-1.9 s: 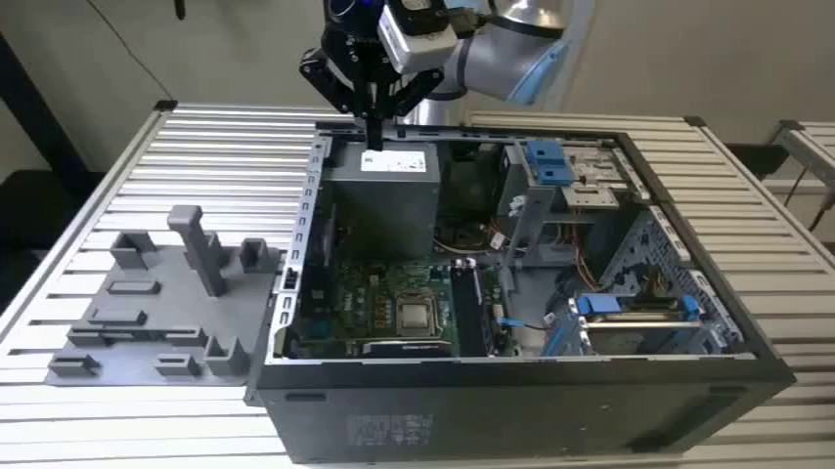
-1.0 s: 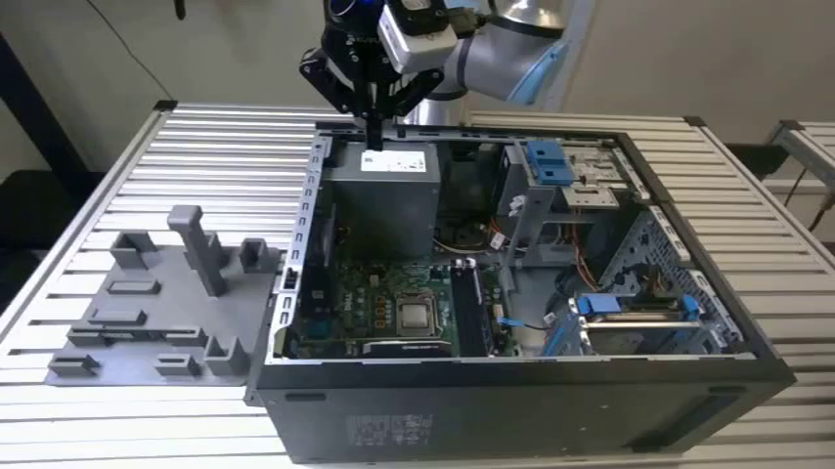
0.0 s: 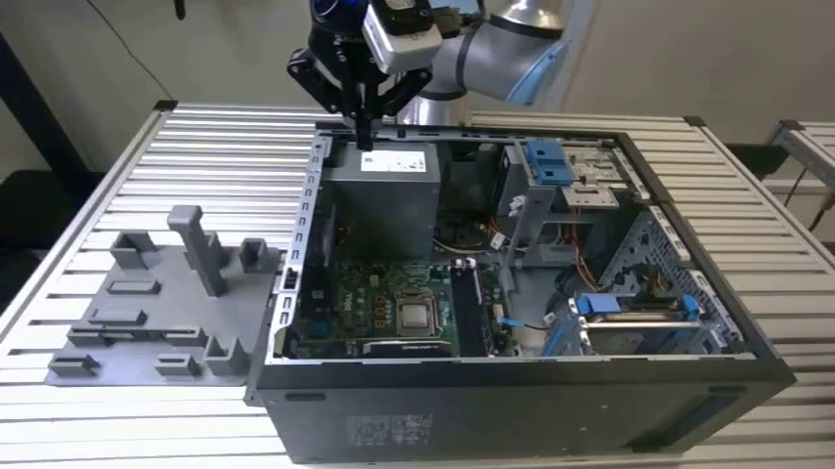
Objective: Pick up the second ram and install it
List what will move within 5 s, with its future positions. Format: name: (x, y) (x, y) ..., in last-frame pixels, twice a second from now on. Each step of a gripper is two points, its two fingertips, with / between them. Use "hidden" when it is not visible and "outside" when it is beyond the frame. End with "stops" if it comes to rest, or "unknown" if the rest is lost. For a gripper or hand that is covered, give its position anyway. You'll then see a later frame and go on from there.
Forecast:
gripper: (367, 145)/(367, 145) (359, 145)/(358, 145) (348, 145)/(347, 145) (338, 145)/(337, 145) (327, 145)/(327, 145) (317, 145)/(316, 145) (308, 145)/(307, 145) (299, 145)/(299, 145) (291, 145)/(290, 145) (282, 145)/(281, 145) (271, 145)/(271, 145)

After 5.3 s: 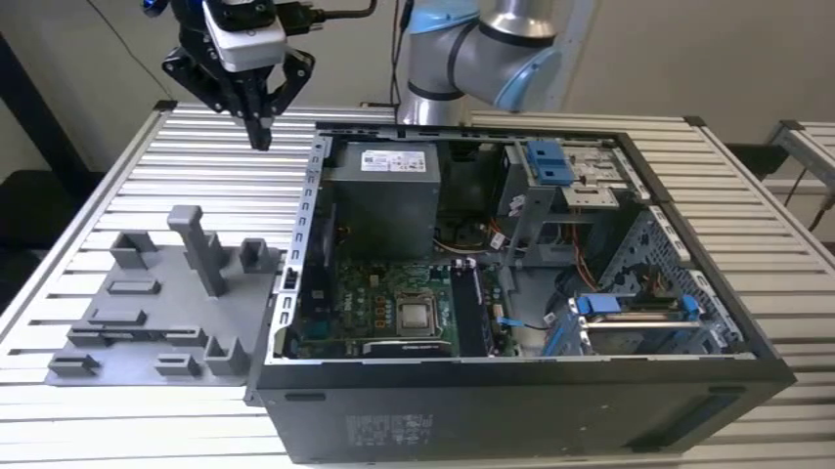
gripper: (265, 145)/(265, 145) (256, 145)/(256, 145) (249, 145)/(249, 145) (243, 145)/(242, 145) (234, 144)/(233, 144) (220, 144)/(220, 144) (205, 144)/(204, 144) (192, 144)/(191, 144) (180, 144)/(179, 144) (169, 144)/(168, 144) (156, 144)/(155, 144)

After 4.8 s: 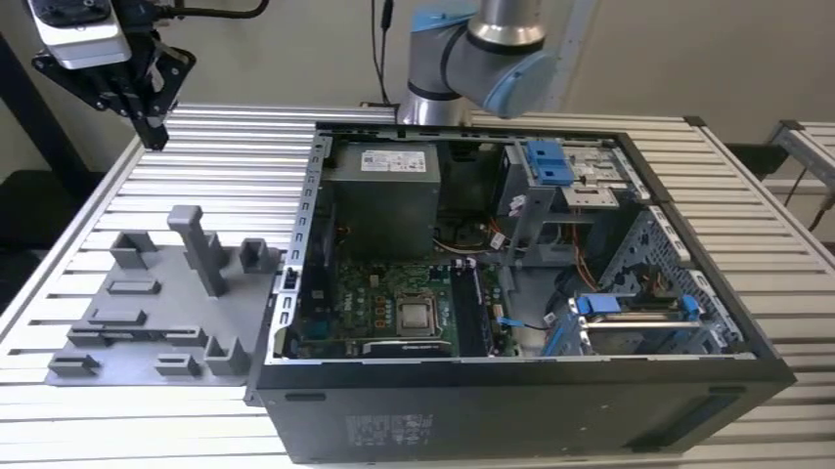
gripper: (161, 144)/(160, 144) (148, 144)/(148, 144) (136, 144)/(136, 144) (125, 144)/(124, 144) (113, 144)/(112, 144) (105, 144)/(104, 144) (104, 148)/(103, 148) (100, 162)/(99, 162) (94, 179)/(93, 179) (90, 194)/(89, 194) (92, 200)/(91, 200)

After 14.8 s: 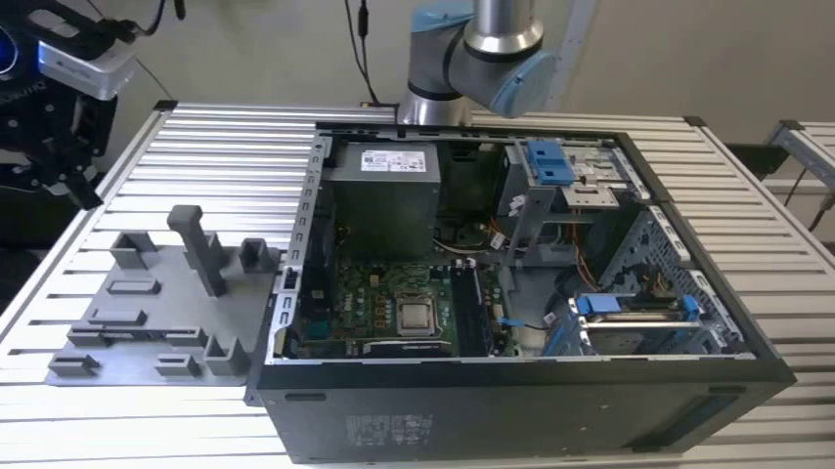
gripper: (91, 204)/(91, 204) (91, 205)/(91, 205) (92, 206)/(91, 207) (92, 208)/(92, 208) (92, 209)/(92, 209) (93, 210)/(92, 210) (94, 212)/(93, 212) (95, 214)/(94, 214) (96, 215)/(95, 216) (97, 219)/(96, 219) (98, 222)/(97, 222)

